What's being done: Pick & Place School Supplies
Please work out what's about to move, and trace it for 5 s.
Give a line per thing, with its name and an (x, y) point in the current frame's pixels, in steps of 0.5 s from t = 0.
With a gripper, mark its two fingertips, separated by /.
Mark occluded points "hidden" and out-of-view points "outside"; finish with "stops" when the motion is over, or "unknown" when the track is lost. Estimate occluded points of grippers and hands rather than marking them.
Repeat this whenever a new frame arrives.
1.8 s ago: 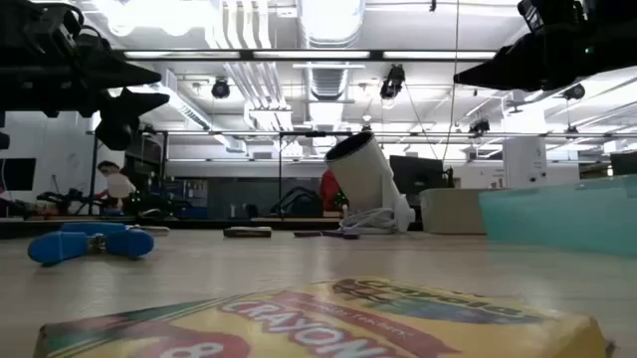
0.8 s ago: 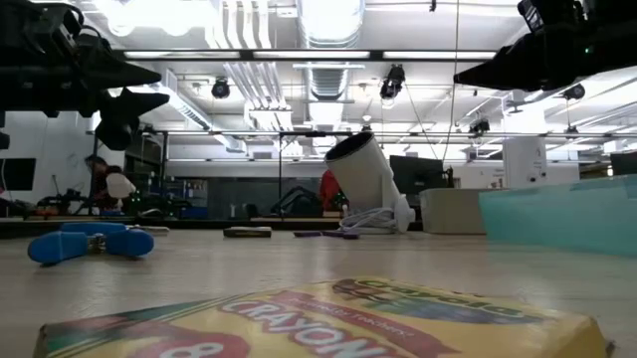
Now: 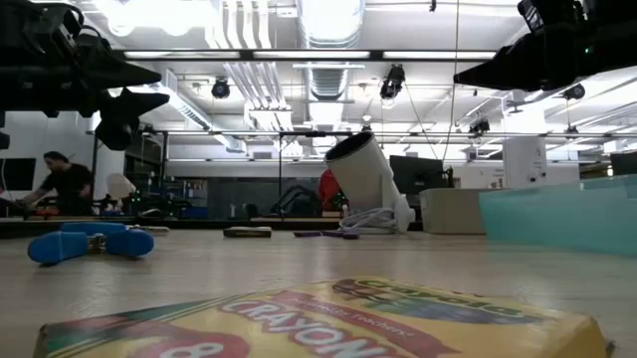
robot's right gripper: (458, 78)/(453, 80) (458, 78)/(453, 80) (458, 78)/(453, 80) (458, 78)/(453, 79) (457, 79)/(453, 85) (457, 77)/(453, 87) (426, 84)/(429, 96) (354, 90)/(369, 103) (321, 103)/(340, 116) (328, 118)/(350, 130) (340, 145)/(365, 157)

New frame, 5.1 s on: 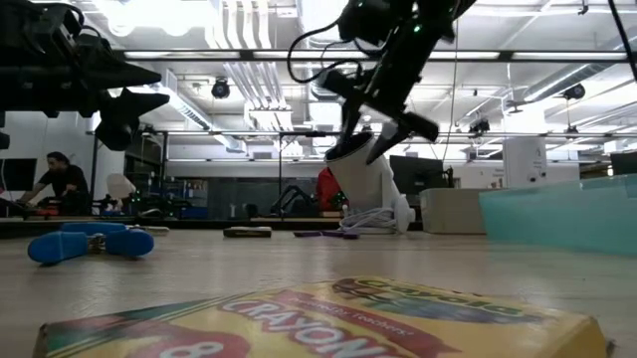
robot's right gripper: (337, 152)/(361, 163) (336, 186)/(362, 194) (342, 217)/(369, 222) (339, 222)/(366, 227) (340, 223)/(367, 229) (341, 206)/(366, 209) (342, 216)/(366, 219) (338, 215)/(361, 216) (343, 226)/(366, 227) (345, 234)/(369, 236) (344, 233)/(363, 234)

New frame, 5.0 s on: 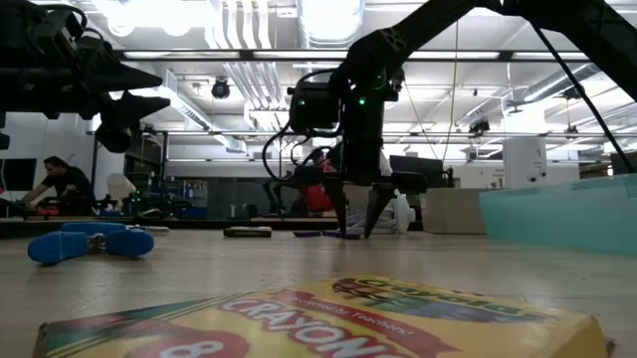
purple marker: (342, 235) (345, 235) (346, 232) (347, 227) (348, 222) (372, 185) (402, 140) (466, 115) (488, 126) (478, 146) (468, 171)
robot's right gripper: (344, 233)/(363, 234) (348, 234)/(357, 234) (349, 234)/(357, 234) (348, 232)/(356, 232) (343, 215)/(350, 216) (360, 196)/(368, 196) (405, 128)/(413, 129) (469, 106)/(478, 106) (490, 126)/(499, 127) (473, 144)/(480, 145) (461, 169)/(467, 169)

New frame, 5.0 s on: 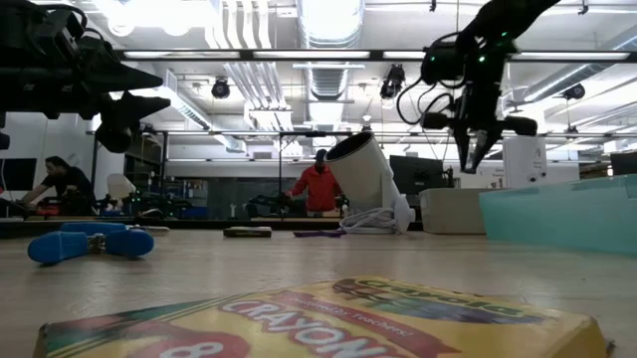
robot's right gripper: (461, 169)/(467, 169) (449, 191)/(455, 191) (454, 203)/(460, 203) (457, 213)/(463, 213) (456, 214)/(465, 214) (451, 213)/(465, 213) (434, 175)/(447, 177) (396, 141)/(407, 145) (353, 169)/(364, 173) (330, 193)/(343, 196) (325, 211)/(338, 210)

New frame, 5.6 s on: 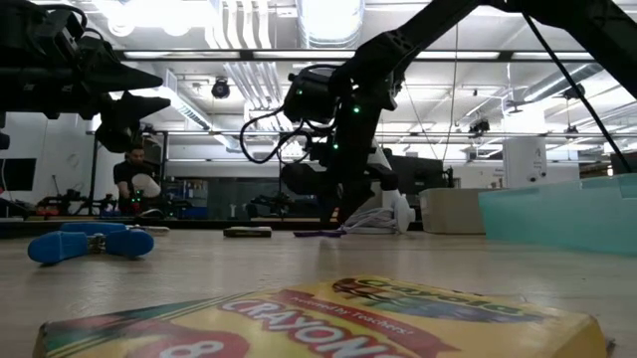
dark purple marker: (329, 234) (329, 234) (330, 234) (330, 234) (330, 234) (329, 228) (325, 191) (341, 141) (393, 115) (435, 112) (443, 145)
robot's right gripper: (324, 221)/(338, 220) (325, 226)/(339, 225) (327, 232)/(339, 231) (330, 233)/(336, 232) (329, 231)/(334, 230) (326, 222)/(331, 222) (322, 185)/(327, 185) (347, 127)/(353, 128) (401, 106)/(406, 108) (441, 110)/(446, 111) (442, 143)/(447, 145)

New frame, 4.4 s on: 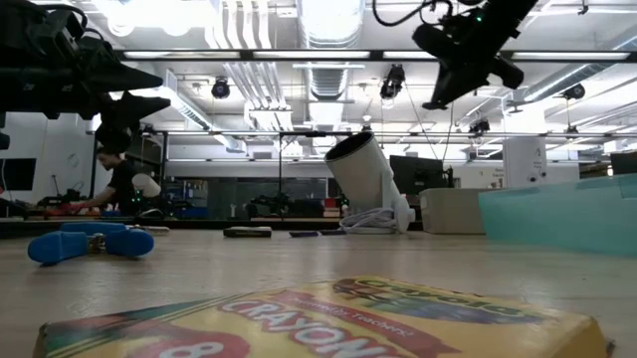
dark purple marker: (434, 105) (441, 139) (441, 168) hidden hidden hidden hidden hidden hidden hidden hidden
robot's right gripper: (436, 104)/(441, 105) (444, 136)/(449, 138) (436, 172)/(442, 172) (436, 195)/(441, 196) (449, 207)/(455, 207) (450, 213)/(461, 213) (436, 208)/(450, 210) (419, 171)/(433, 175) (407, 88)/(419, 96) (349, 108)/(360, 116) (327, 159)/(327, 155)

